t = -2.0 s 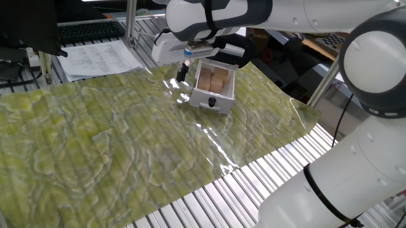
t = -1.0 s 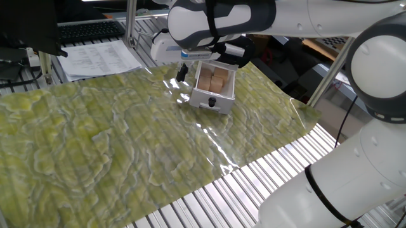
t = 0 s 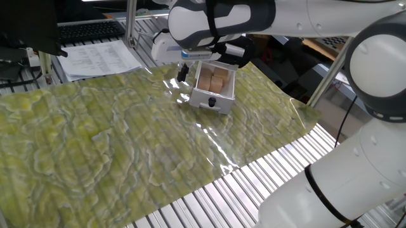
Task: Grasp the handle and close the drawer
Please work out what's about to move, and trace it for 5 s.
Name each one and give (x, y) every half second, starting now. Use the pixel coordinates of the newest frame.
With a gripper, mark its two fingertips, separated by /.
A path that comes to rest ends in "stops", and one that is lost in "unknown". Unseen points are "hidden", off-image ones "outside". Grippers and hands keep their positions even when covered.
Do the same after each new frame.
gripper: (181, 80)/(181, 80) (182, 80)/(182, 80) (187, 81)/(187, 81) (191, 89)/(191, 89) (195, 93)/(195, 93) (196, 97)/(196, 97) (196, 98)/(196, 98) (194, 99)/(194, 99) (196, 100)/(196, 100) (202, 100)/(202, 100) (210, 99)/(210, 99)

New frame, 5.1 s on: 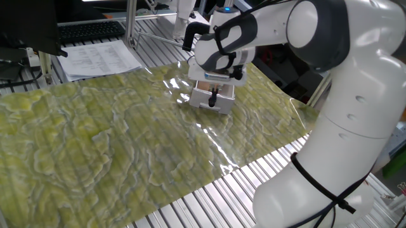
gripper: (212, 99)/(212, 99) (215, 98)/(215, 98) (211, 99)/(211, 99) (214, 99)/(214, 99) (213, 100)/(213, 100) (213, 100)/(213, 100) (213, 100)/(213, 100) (217, 100)/(208, 99) (223, 102)/(201, 100) (221, 105)/(200, 102) (222, 105)/(201, 103)

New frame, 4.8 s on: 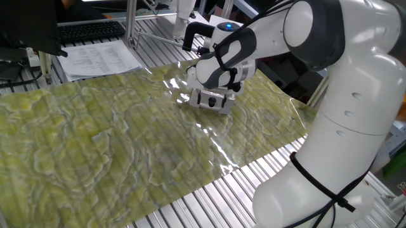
gripper: (221, 106)/(200, 103) (222, 105)/(202, 103) (222, 105)/(201, 103) (222, 105)/(201, 103) (222, 105)/(201, 103) (222, 105)/(201, 103) (214, 103)/(210, 103) (214, 102)/(210, 101) (213, 101)/(209, 100) stops

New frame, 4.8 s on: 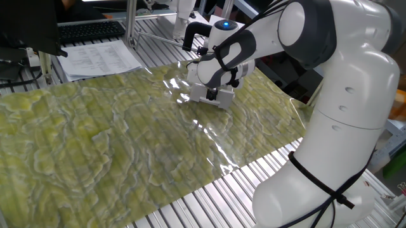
white drawer with black knob: (214, 85) (215, 84) (215, 82) (216, 81) (216, 80) (217, 79) (217, 78) stops
gripper: (213, 98)/(209, 97) (213, 96)/(210, 95) (214, 95)/(210, 94) (215, 93)/(211, 92) (216, 92)/(212, 91) (216, 90)/(212, 90) (217, 88)/(213, 88) stops

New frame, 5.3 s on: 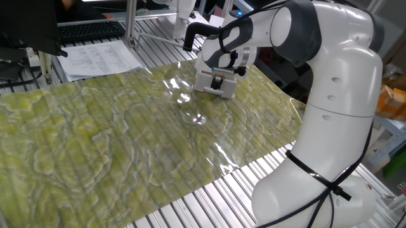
white drawer with black knob: (218, 75) (218, 73) (219, 71) (219, 70) (219, 70) (219, 68) stops
gripper: (217, 87)/(213, 86) (218, 86)/(214, 85) (218, 82)/(214, 82) (219, 81)/(215, 81) (218, 83)/(215, 82) (220, 80)/(216, 79) stops

